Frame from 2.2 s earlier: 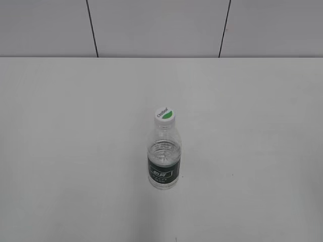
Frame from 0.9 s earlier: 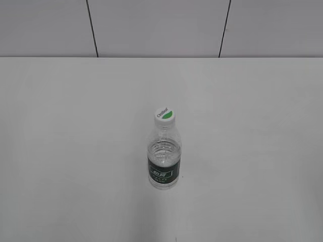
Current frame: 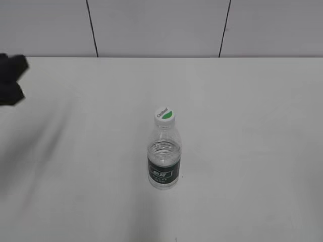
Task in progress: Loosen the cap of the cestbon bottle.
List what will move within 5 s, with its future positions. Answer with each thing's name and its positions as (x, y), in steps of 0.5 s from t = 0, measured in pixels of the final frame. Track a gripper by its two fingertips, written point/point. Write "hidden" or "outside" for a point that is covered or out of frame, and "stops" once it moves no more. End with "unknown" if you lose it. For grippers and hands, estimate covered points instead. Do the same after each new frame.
clear water bottle with green label: (164, 153) (164, 153) (164, 153) (164, 153) (164, 153) (164, 153) (164, 153) (164, 153) (163, 151) (163, 145) (162, 134)
white and green bottle cap: (165, 116) (165, 116) (165, 116) (165, 116) (165, 116) (165, 116) (165, 116) (164, 116) (163, 113) (162, 106) (160, 95)
robot's left gripper: (19, 61)/(31, 64) (68, 99)/(77, 104) (81, 125)/(97, 142) (105, 148)/(112, 174) (134, 146)/(139, 174) (160, 138)/(166, 168) (174, 138)/(182, 165) (176, 135)/(184, 157) (176, 136)/(183, 154) (177, 137)/(182, 153) (174, 122)/(182, 136)

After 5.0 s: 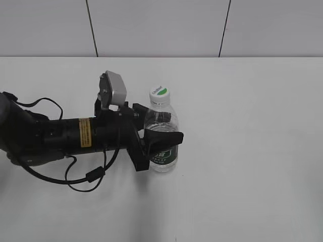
clear water bottle with green label: (161, 134) (168, 105) (167, 110) (168, 114) (169, 114) stops
white and green bottle cap: (159, 94) (167, 69) (168, 74) (167, 78) (168, 79) (168, 80) stops
robot's left gripper: (174, 120)/(182, 134) (180, 89)/(188, 103) (177, 102)/(187, 113) (179, 102)/(188, 113) (180, 103)/(189, 115) (180, 104)/(189, 115) stops
robot's right gripper: outside outside outside outside outside outside (279, 29)/(311, 36) (189, 41)/(218, 47) (153, 61)/(182, 66) (150, 74)/(178, 78) (146, 83)/(175, 85)

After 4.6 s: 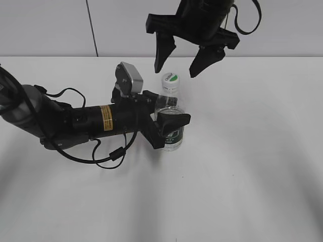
white and green bottle cap: (171, 81) (171, 81) (171, 81) (171, 81) (171, 81) (171, 81) (172, 81) (172, 81) (171, 81) (178, 76) (195, 65)
robot's right gripper: (148, 77)/(177, 80) (146, 83)/(175, 85) (146, 84)/(174, 86) (147, 84)/(173, 86) (150, 84)/(170, 86) (152, 88)/(167, 88) (155, 89)/(168, 86) (158, 92)/(164, 83) (162, 93)/(161, 81) (163, 92)/(160, 80) (166, 85)/(162, 73)

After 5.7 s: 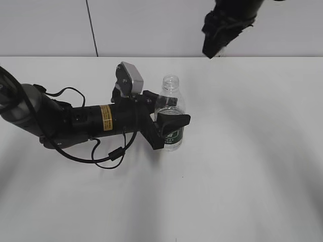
white and green bottle cap: (218, 49) (256, 85) (283, 114) (278, 125) (274, 130) stops
robot's left gripper: (181, 107)/(189, 119) (181, 107)/(189, 119) (181, 107)/(189, 119) (181, 107)/(189, 120) (181, 107)/(189, 120) (178, 111)/(189, 130) (179, 74)/(192, 95) (157, 5)/(179, 20) outside/(78, 5) (11, 68)/(46, 72) outside
robot's right gripper: (203, 59)/(211, 52) (265, 97)/(277, 97) (265, 119)/(277, 119) (262, 129)/(274, 130) (258, 122)/(278, 123) (259, 100)/(279, 102) (260, 103)/(280, 105) (268, 86)/(290, 88) (276, 69)/(298, 71) (287, 70)/(311, 71) outside

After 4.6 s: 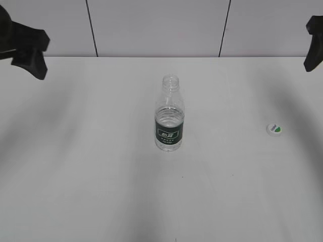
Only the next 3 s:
robot's left gripper: outside/(33, 67) outside outside outside stops
robot's right gripper: (294, 73)/(319, 74) outside outside outside stops

